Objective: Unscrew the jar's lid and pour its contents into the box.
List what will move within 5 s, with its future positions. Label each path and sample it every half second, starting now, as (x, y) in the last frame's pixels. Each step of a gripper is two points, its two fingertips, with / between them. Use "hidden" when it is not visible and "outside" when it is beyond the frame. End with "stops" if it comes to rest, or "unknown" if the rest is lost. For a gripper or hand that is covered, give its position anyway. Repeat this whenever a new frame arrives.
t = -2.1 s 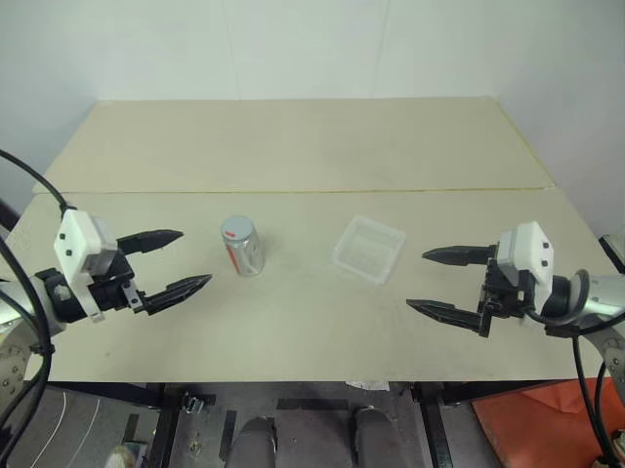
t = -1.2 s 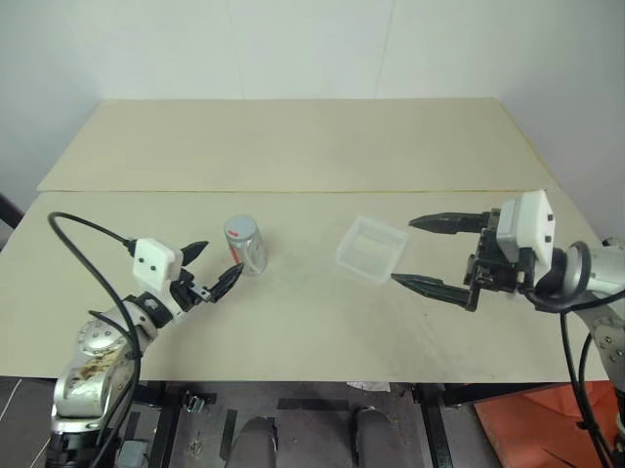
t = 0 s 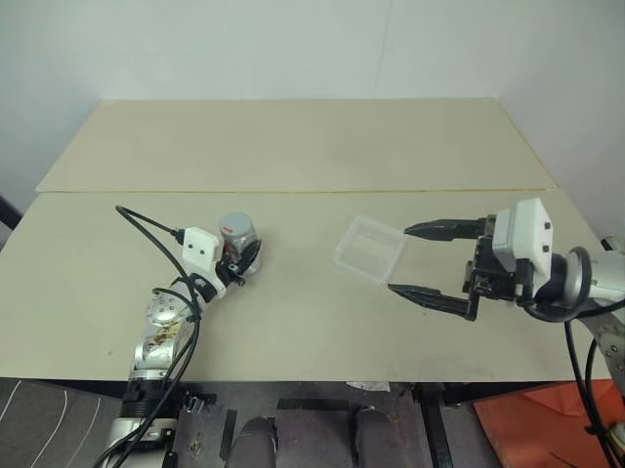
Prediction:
silver jar with red stripe: (241, 246) (263, 235) (302, 230) (314, 236) (314, 247) (301, 251) (281, 243) (288, 240) stops
grey lid with red mark: (235, 224) (258, 212) (300, 202) (313, 208) (313, 220) (299, 224) (277, 215) (286, 213) stops
left gripper: (230, 232)/(261, 240) (257, 221)/(283, 235) (306, 218)/(325, 241) (318, 223)/(335, 252) (318, 232)/(334, 267) (305, 235)/(319, 273) (286, 228)/(305, 258) (293, 226)/(312, 256) stops
right gripper: (403, 231)/(388, 286) (383, 215)/(368, 274) (330, 180)/(306, 226) (308, 187)/(292, 228) (296, 205)/(294, 248) (293, 213)/(300, 270) (333, 193)/(319, 244) (292, 182)/(270, 230) (283, 186)/(263, 232) (295, 186)/(277, 232) (311, 181)/(292, 228)

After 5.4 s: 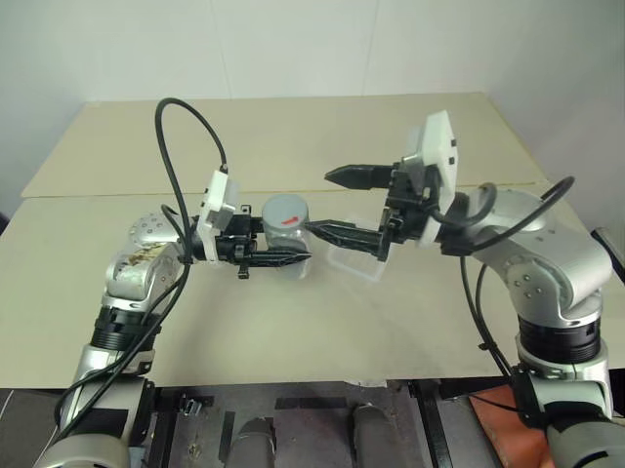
right gripper: (324, 176)/(304, 225) (276, 184)/(255, 234) (275, 181)/(252, 227) (305, 178)/(282, 222) (346, 161)/(318, 199) (337, 166)/(312, 212) (289, 175)/(265, 224) (278, 175)/(253, 220) (295, 180)/(271, 228) (331, 169)/(307, 212) (328, 166)/(301, 208)

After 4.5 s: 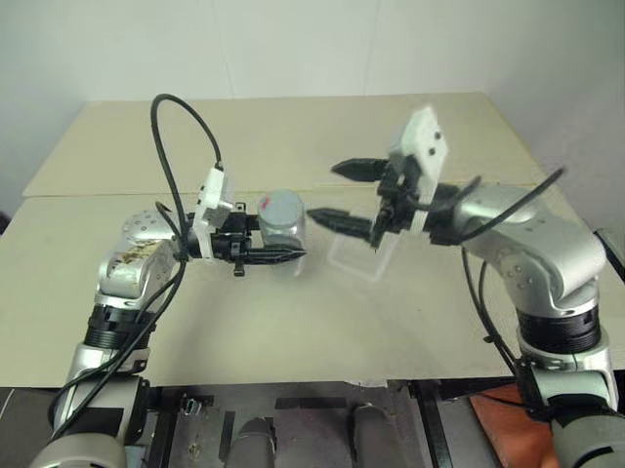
silver jar with red stripe: (283, 235) (285, 237) (287, 237) (288, 236) (288, 235) (284, 237) (263, 212) (277, 200) (317, 168) (373, 187) (383, 189)
grey lid with red mark: (280, 208) (283, 211) (285, 210) (286, 209) (285, 209) (355, 133) (445, 225) (440, 257) (442, 266) stops
left gripper: (288, 222)/(307, 253) (290, 224)/(309, 255) (292, 223)/(310, 253) (293, 222)/(311, 253) (293, 222)/(311, 253) (289, 223)/(307, 254) (267, 201)/(289, 223) (278, 191)/(303, 209) (322, 163)/(335, 153) (386, 189)/(396, 179) (398, 194)/(408, 186)
right gripper: (331, 169)/(307, 212) (328, 166)/(301, 208) (307, 174)/(283, 218) (287, 182)/(264, 227) (281, 190)/(266, 225) (344, 121)/(331, 138) (446, 214)/(428, 220) (445, 245)/(416, 259) (432, 227)/(402, 248) (427, 213)/(397, 238) (431, 212)/(398, 236)

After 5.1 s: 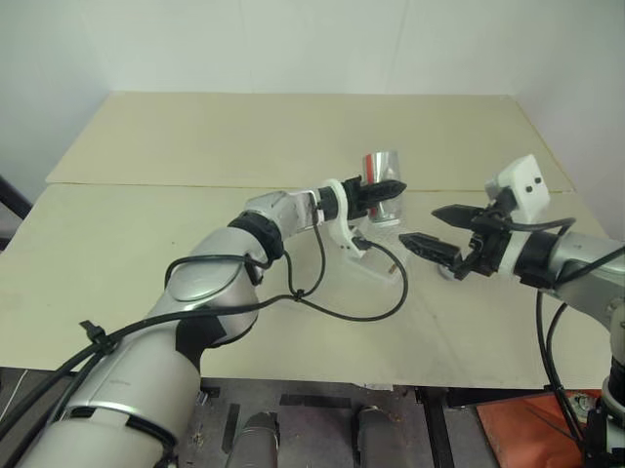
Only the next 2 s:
silver jar with red stripe: (383, 188) (333, 177) (282, 196) (279, 215) (277, 217)
left gripper: (397, 193)/(407, 185) (335, 175)/(352, 172) (269, 188)/(296, 196) (264, 206)/(294, 219) (259, 214)/(291, 235)
right gripper: (432, 213)/(398, 236) (428, 210)/(396, 236) (423, 207)/(392, 233) stops

